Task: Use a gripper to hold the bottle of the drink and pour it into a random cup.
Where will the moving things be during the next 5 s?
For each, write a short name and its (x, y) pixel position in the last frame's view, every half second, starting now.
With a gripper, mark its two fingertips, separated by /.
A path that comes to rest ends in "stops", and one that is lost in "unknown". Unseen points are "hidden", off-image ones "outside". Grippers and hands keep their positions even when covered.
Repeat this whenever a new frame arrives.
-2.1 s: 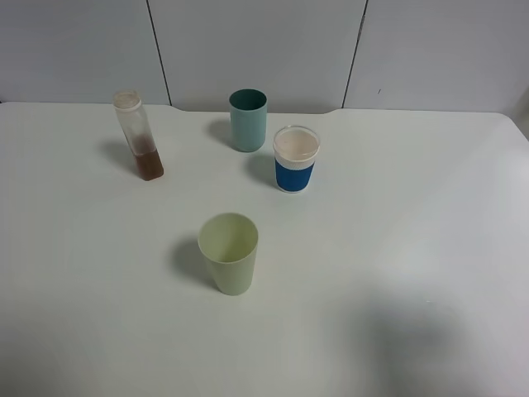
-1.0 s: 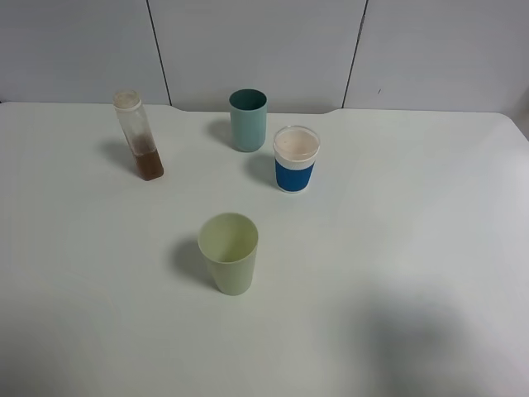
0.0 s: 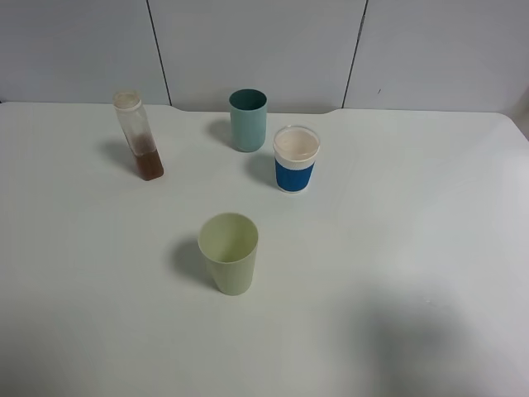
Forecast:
black robot gripper: outside outside outside outside outside (18, 216)/(8, 194) (67, 220)/(50, 194) (106, 216)/(87, 191) (132, 203)/(119, 184) (143, 188)/(131, 172) (157, 176)/(142, 162)

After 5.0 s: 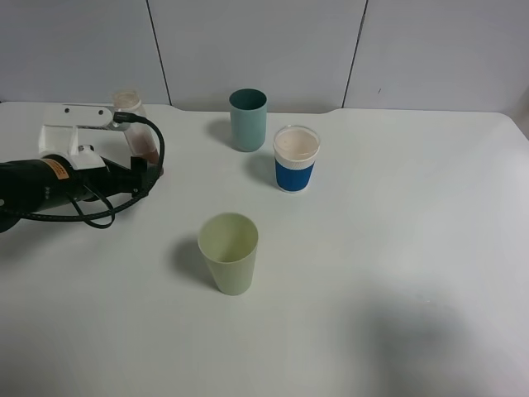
clear plastic drink bottle with pink label: (139, 136) (139, 136) (139, 136) (139, 136) (139, 136) (138, 136) (137, 136) (131, 135) (131, 134) (136, 126) (140, 105)
black robot gripper: (158, 175)/(143, 161) (173, 155)/(158, 143) (174, 145)/(161, 133) (172, 140)/(161, 127) (169, 140)/(158, 127) (169, 142)/(158, 128) (171, 147)/(160, 132) (170, 142)/(146, 133) (172, 143)/(144, 135) (175, 147)/(149, 132) (178, 140)/(153, 117)

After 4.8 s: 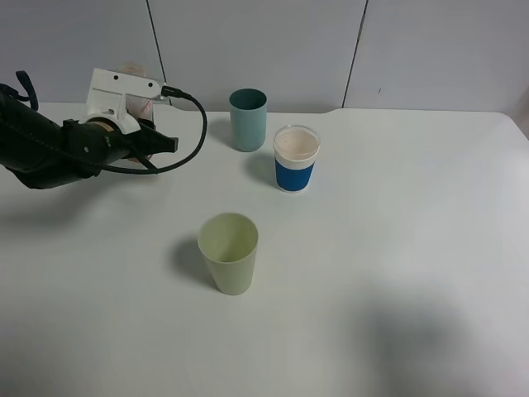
clear plastic drink bottle with pink label: (138, 115) (142, 91) (158, 74) (160, 83) (135, 122) (135, 167) (142, 183) (145, 195) (156, 200) stops
black robot gripper: (176, 145)/(151, 124) (181, 133)/(155, 107) (192, 128)/(166, 96) (182, 147)/(159, 99) (145, 189)/(120, 128) (135, 238)/(109, 138) (138, 254)/(127, 155) (135, 268)/(136, 170) (136, 275)/(145, 181) (128, 275)/(145, 178) (122, 275)/(145, 178)

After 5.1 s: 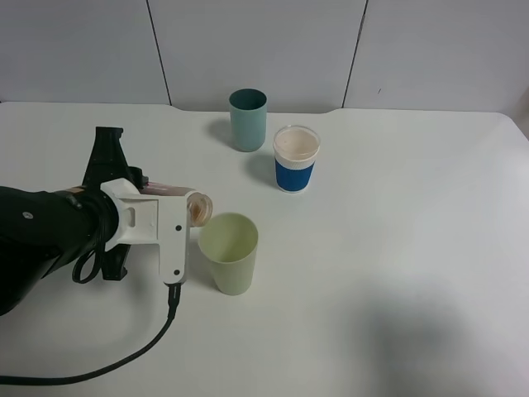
clear plastic drink bottle with pink label: (157, 201) (157, 203) (155, 204) (160, 194) (164, 186) (167, 180) (169, 174) (166, 165) (164, 157) stops
black robot gripper: (122, 275)/(145, 178) (118, 275)/(145, 179) (111, 277)/(142, 180) (118, 267)/(148, 170) (121, 259)/(152, 162) (121, 251)/(154, 155) (121, 243)/(156, 148) (117, 235)/(152, 140) (114, 227)/(150, 132) stops

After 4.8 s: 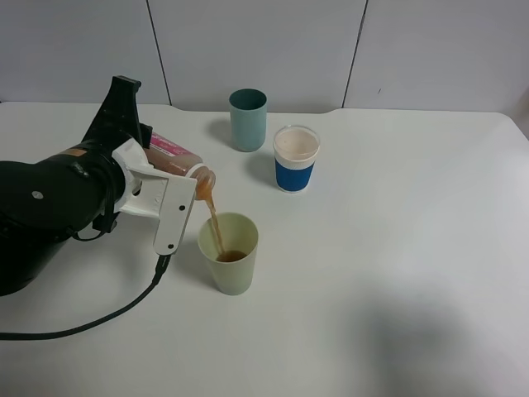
clear plastic drink bottle with pink label: (164, 157) (167, 155) (168, 154) (174, 155) (180, 156) (187, 157) (188, 151) (192, 145) (198, 140) (200, 137) (196, 140)
black robot gripper: (114, 227)/(150, 132) (116, 224)/(154, 128) (117, 223)/(155, 127) (125, 218)/(162, 125) (133, 212)/(169, 124) (142, 207)/(176, 123) (144, 200)/(179, 115) (147, 191)/(183, 107) (152, 185)/(190, 100) (156, 183)/(193, 97) (157, 207)/(190, 108)

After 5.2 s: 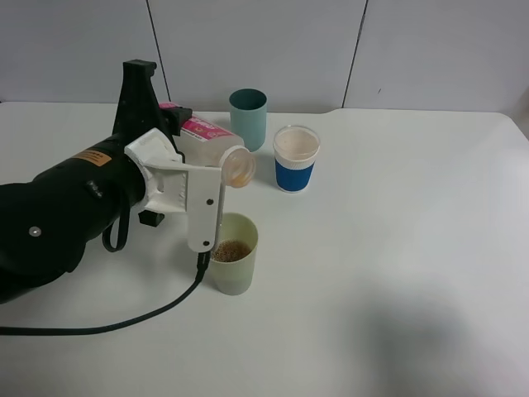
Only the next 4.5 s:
clear plastic drink bottle with pink label: (195, 142) (175, 134) (138, 106) (110, 87) (136, 107) (163, 129) (180, 148) (190, 164) (194, 173) (197, 173)
black robot gripper: (157, 220)/(189, 114) (173, 216)/(155, 96) (148, 183)/(141, 109) (133, 152)/(135, 120) (161, 160)/(160, 133) (183, 177)/(183, 150) (194, 201)/(197, 169) (199, 218)/(203, 184) (203, 225)/(211, 192) (203, 225)/(212, 192)

